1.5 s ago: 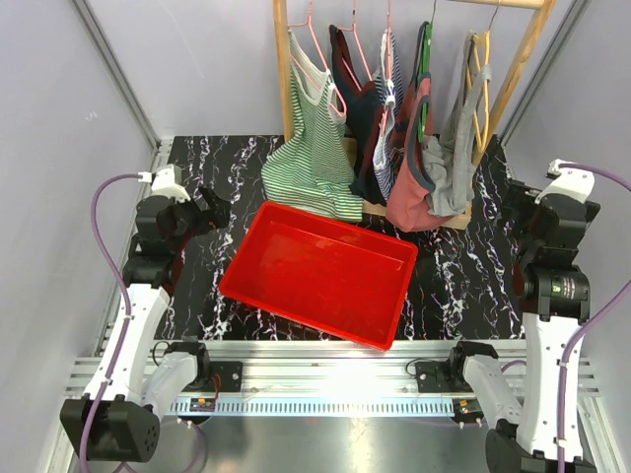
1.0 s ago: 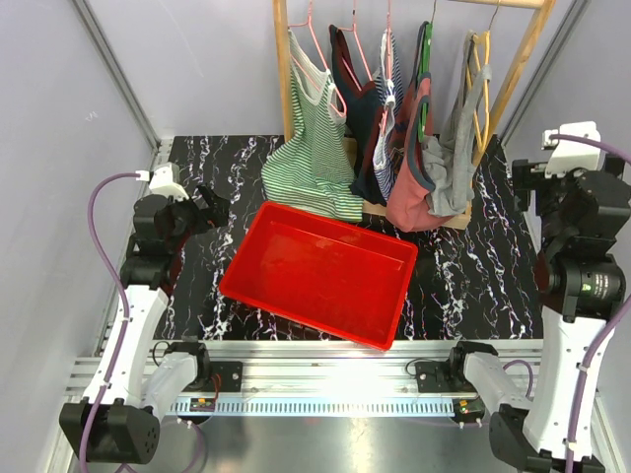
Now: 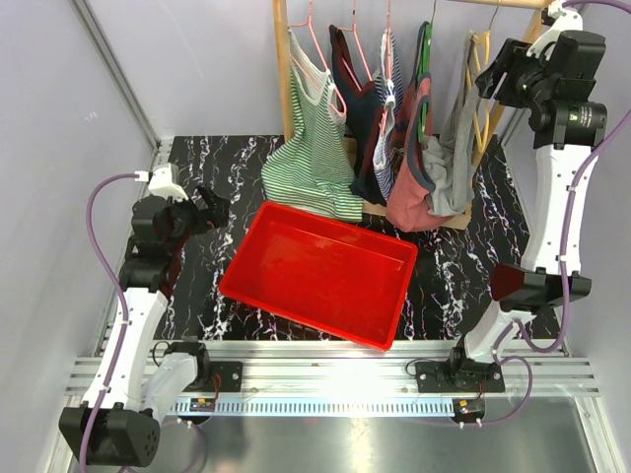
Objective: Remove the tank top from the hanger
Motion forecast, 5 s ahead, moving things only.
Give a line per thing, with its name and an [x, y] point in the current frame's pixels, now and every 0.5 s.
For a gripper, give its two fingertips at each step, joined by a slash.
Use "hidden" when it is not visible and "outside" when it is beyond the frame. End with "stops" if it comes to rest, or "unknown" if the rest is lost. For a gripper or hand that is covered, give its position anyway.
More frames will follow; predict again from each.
grey tank top: [454, 150] [454, 145] [454, 141] [455, 136] [455, 153] [458, 184] [448, 218] [431, 215] [426, 214] [420, 220] [399, 226]
yellow hanger: [479, 85] [480, 80] [482, 76] [483, 71] [483, 108] [495, 175] [484, 230] [434, 241] [409, 246] [392, 241] [379, 232]
robot's left gripper: [196, 207]/[228, 201] [197, 208]/[229, 202] [198, 210]/[229, 203] [198, 210]/[230, 203] [199, 210]/[231, 203] [215, 210]/[245, 207] [289, 203]/[307, 233] [344, 199]/[348, 243] [368, 214]/[368, 244] [374, 238]/[374, 238] [354, 236]/[354, 236]
robot's right gripper: [478, 80]/[503, 84] [469, 82]/[486, 84] [478, 82]/[479, 83] [492, 67]/[494, 67] [488, 102]/[489, 102] [505, 175]/[506, 174] [487, 243]/[489, 242] [444, 252]/[445, 251] [429, 251]/[429, 249] [426, 251]/[431, 236] [429, 232]/[454, 199]

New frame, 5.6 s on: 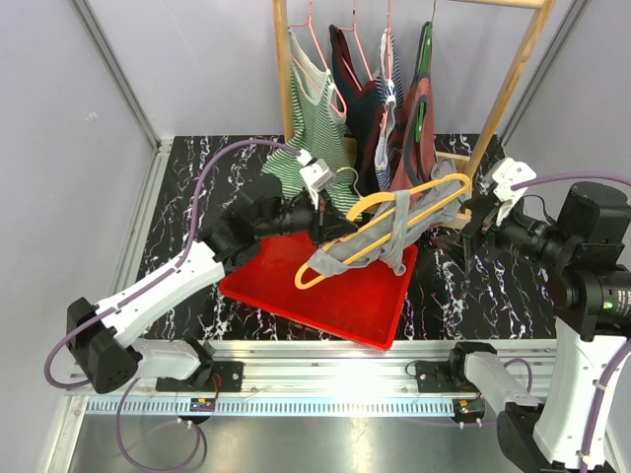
grey tank top: [390, 228] [397, 226] [401, 224] [402, 223] [413, 217] [421, 215] [422, 220] [414, 223] [409, 228] stops
yellow hanger: [381, 225] [392, 215] [401, 208] [402, 208] [391, 213] [388, 209] [401, 189] [427, 159] [438, 151] [433, 139] [430, 130]
robot's left gripper: [358, 227]/[358, 227] [372, 220]/[372, 220] [382, 209]/[382, 209] [383, 208]/[383, 208] [368, 214]/[368, 214] [354, 223]/[354, 223] [373, 199]/[373, 200] [388, 179]/[388, 179] [399, 172]/[399, 172] [397, 165]/[397, 165] [397, 154]/[397, 154]
robot's right gripper: [434, 236]/[463, 202] [431, 224]/[460, 196] [424, 199]/[447, 183] [420, 192]/[424, 189] [465, 177]/[465, 177] [513, 174]/[513, 174] [466, 207]/[466, 207] [441, 239]/[460, 215] [408, 243]/[417, 212] [405, 225]/[405, 225] [391, 255]/[391, 255]

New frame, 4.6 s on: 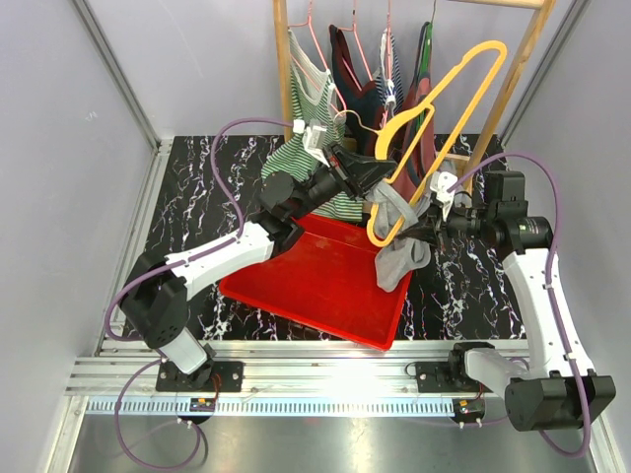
grey tank top: [408, 227] [409, 232] [413, 238] [420, 240] [435, 241] [440, 245] stops
yellow hanger: [432, 136] [430, 128] [431, 116] [421, 99] [384, 119] [338, 184] [312, 235] [309, 251] [317, 258] [325, 263] [336, 268]
robot's left gripper: [395, 161]/[395, 161] [397, 152]/[397, 152] [399, 139]/[399, 139] [396, 130]/[397, 130] [348, 146]/[348, 146] [306, 204]/[307, 205] [296, 245]/[296, 245] [300, 253]/[300, 253] [309, 259]/[309, 260] [317, 265]/[317, 265] [317, 263]/[318, 264]
robot's right gripper: [403, 231]/[403, 231] [391, 260]/[391, 260] [395, 270]/[395, 270] [408, 266]/[408, 266] [478, 227]/[478, 227] [468, 262]/[471, 259] [441, 264]/[464, 238] [431, 266]/[444, 231] [409, 262]/[409, 223] [380, 275]/[374, 245] [377, 262]/[377, 262]

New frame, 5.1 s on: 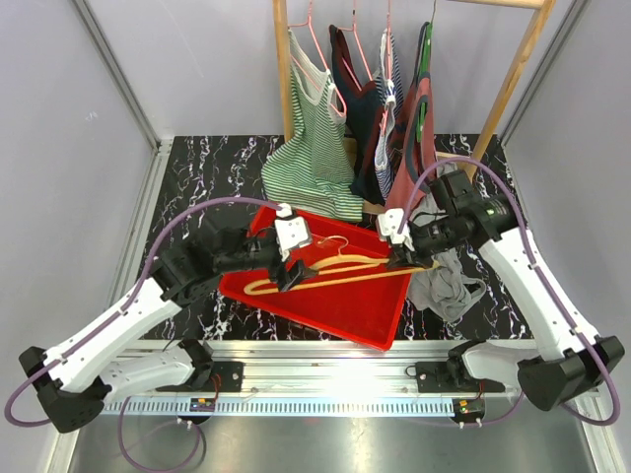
yellow hanger: [340, 270] [391, 241] [448, 223] [479, 198] [508, 123] [510, 94] [504, 83] [498, 71] [499, 74] [501, 76] [502, 79]
robot's left gripper: [310, 242]/[319, 272] [255, 207]/[285, 241] [253, 202]/[286, 233] [253, 207]/[285, 237] [248, 209]/[281, 239] [246, 210]/[279, 240] [248, 211]/[281, 241] [249, 211]/[281, 241] [250, 212]/[282, 242] [255, 213]/[286, 244] [258, 213]/[288, 245]
robot's right gripper: [385, 265]/[385, 265] [454, 256]/[454, 256] [500, 263]/[500, 263] [511, 264]/[511, 264] [528, 160]/[528, 160] [519, 96]/[519, 96] [503, 94]/[503, 94] [500, 98]/[507, 97] [492, 123]/[535, 114] [484, 185]/[527, 169] [451, 242]/[481, 216]

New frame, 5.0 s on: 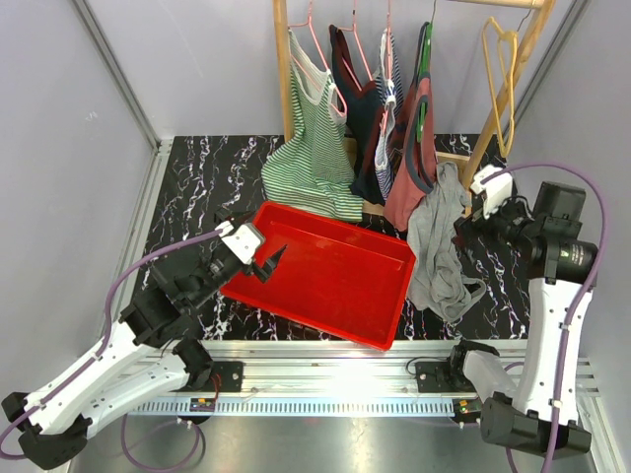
grey tank top: [439, 248] [439, 248] [439, 248] [439, 248] [439, 248] [439, 248] [439, 248] [440, 248] [442, 246] [424, 254] [394, 255]
robot's right gripper: [454, 239]/[485, 214] [433, 261]/[451, 232] [421, 268]/[431, 238] [412, 269]/[419, 237] [413, 269]/[418, 238] [420, 264]/[424, 232] [423, 270]/[430, 242] [427, 268]/[427, 267] [435, 243]/[435, 243] [425, 222]/[425, 222] [406, 183]/[406, 183]

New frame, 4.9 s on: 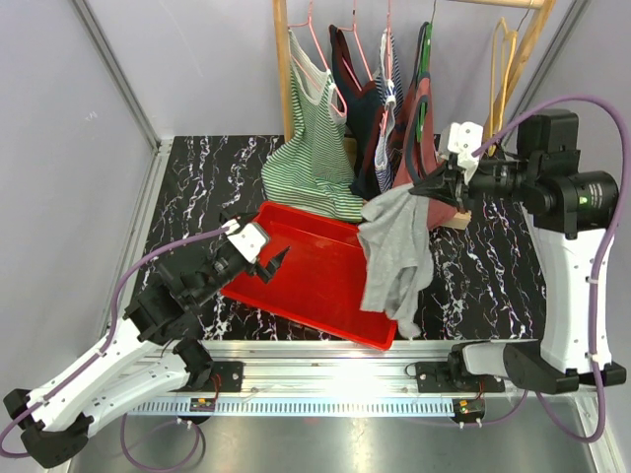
grey tank top: [396, 256] [383, 248] [380, 265] [377, 281] [375, 282] [373, 281] [364, 285] [358, 288] stops
robot's left gripper: [261, 215]/[290, 246] [258, 214]/[288, 245] [258, 214]/[288, 245] [257, 214]/[287, 245] [257, 214]/[287, 245] [257, 214]/[287, 245] [257, 214]/[287, 245] [259, 214]/[289, 244] [274, 193]/[306, 223] [325, 126]/[355, 149] [409, 125]/[437, 136]
robot's right gripper: [410, 187]/[410, 187] [378, 197]/[378, 197] [366, 240]/[366, 240] [376, 278]/[378, 251] [399, 274]/[404, 254] [398, 261]/[398, 261] [371, 275]/[372, 262] [399, 247]/[411, 222] [407, 249]/[429, 227] [410, 249]/[433, 227] [412, 250]/[436, 228]

